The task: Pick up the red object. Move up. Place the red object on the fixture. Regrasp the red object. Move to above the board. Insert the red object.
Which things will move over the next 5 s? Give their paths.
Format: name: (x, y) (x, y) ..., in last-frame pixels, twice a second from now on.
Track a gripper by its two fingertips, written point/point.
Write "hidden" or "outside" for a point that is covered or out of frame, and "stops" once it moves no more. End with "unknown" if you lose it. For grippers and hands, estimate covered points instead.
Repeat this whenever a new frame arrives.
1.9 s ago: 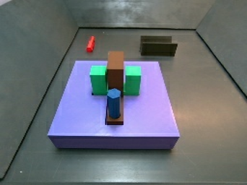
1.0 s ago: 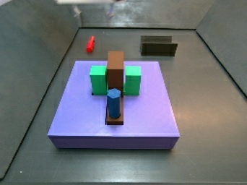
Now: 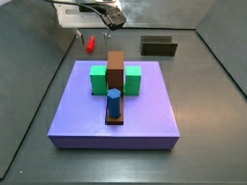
red peg: (91, 44) (91, 44) (91, 44) (92, 44) (94, 44) (93, 44) (93, 44) (91, 35) (97, 29) (110, 27) (124, 24)
gripper: (106, 45)/(83, 45) (106, 46)/(84, 46) (105, 48)/(83, 48) (104, 50)/(82, 50) (98, 51)/(88, 50) (99, 49)/(89, 49) (97, 49)/(87, 49) (95, 39)/(85, 39) (100, 34)/(90, 35) (116, 33)/(106, 34) (130, 28)/(119, 30)

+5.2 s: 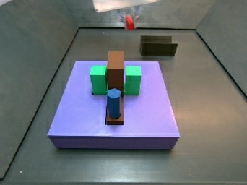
red peg: (129, 23) (140, 23) (146, 22) (154, 19) (159, 19) (161, 22) (161, 27) (160, 32) (158, 37) (159, 36) (157, 39)
gripper: (135, 27)/(124, 29) (148, 26)/(137, 28) (152, 24)/(141, 26) (162, 19)/(151, 22) (167, 18)/(155, 21) (170, 22)/(158, 25) (169, 26)/(157, 29) (165, 36)/(154, 39) (166, 36)/(155, 39) (167, 34)/(156, 36) (164, 38)/(153, 40)

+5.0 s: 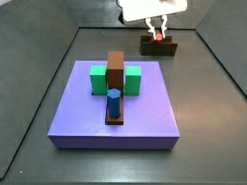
gripper: (164, 38)/(153, 40) (173, 31)/(148, 36) (181, 19)/(155, 25) (179, 14)/(154, 18) (176, 9)/(150, 9) (176, 15)/(150, 15) (172, 31)/(148, 34) (168, 39)/(145, 42) (167, 39)/(143, 41) (165, 39)/(141, 41) (164, 39)/(141, 41)

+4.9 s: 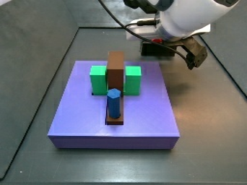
red peg: (158, 39) hidden hidden hidden hidden (157, 16) hidden hidden hidden hidden hidden
gripper: (164, 39)/(141, 41) (163, 40)/(140, 42) (157, 41)/(146, 42) (159, 43)/(148, 44) (160, 42)/(149, 43) (162, 16)/(150, 17) outside outside outside outside outside

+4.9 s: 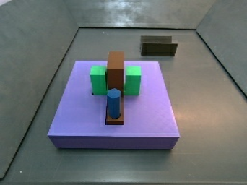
red peg: hidden hidden hidden hidden (136, 3) (132, 12) (127, 18) (119, 28) (115, 33) (117, 34) (117, 43)
gripper: outside outside outside outside outside outside (136, 5)/(118, 3) (121, 28)/(105, 25) (121, 31)/(105, 28) (124, 29)/(108, 27) (124, 41)/(108, 39)

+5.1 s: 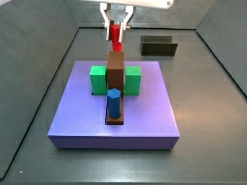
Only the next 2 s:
red peg: (117, 45) (115, 54) (114, 58) (114, 61) (114, 64)
gripper: (123, 42)/(108, 40) (122, 54)/(107, 52) (122, 55)/(107, 53) (125, 55)/(110, 53) (121, 62)/(106, 60)

